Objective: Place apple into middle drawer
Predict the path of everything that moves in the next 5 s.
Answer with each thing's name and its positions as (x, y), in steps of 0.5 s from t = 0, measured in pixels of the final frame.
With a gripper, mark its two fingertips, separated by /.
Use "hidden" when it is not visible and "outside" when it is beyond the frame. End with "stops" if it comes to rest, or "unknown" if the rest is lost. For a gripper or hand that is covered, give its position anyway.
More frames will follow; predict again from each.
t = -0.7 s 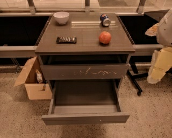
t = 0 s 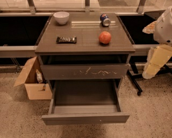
red apple: (105, 38) (105, 38) (105, 38) (105, 38) (105, 38) (105, 38) (105, 38) (105, 38) (104, 38) (102, 40) (99, 46)
white gripper with yellow fingers: (145, 77)/(143, 31) (133, 69)/(133, 30) (120, 61)/(123, 29) (119, 60)/(122, 28) (113, 54)/(118, 27) (107, 49)/(114, 26) (103, 48)/(112, 27) (101, 47)/(110, 30) (100, 42)/(104, 33) (99, 45)/(102, 35) (97, 52)/(99, 40)

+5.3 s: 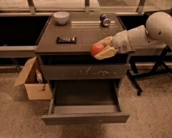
red apple: (98, 50) (98, 57) (100, 73) (102, 85) (103, 91) (103, 96) (105, 100) (105, 101) (106, 101) (107, 102) (109, 108)
white gripper with yellow fingers: (96, 57)/(97, 44) (96, 63)/(97, 50) (98, 79)/(99, 66) (100, 90)/(101, 78) (101, 96)/(102, 85) (101, 101)/(103, 90) (102, 105)/(105, 96) (102, 105)/(106, 97) (103, 105)/(106, 96) (103, 104)/(108, 94) (104, 106)/(113, 90)

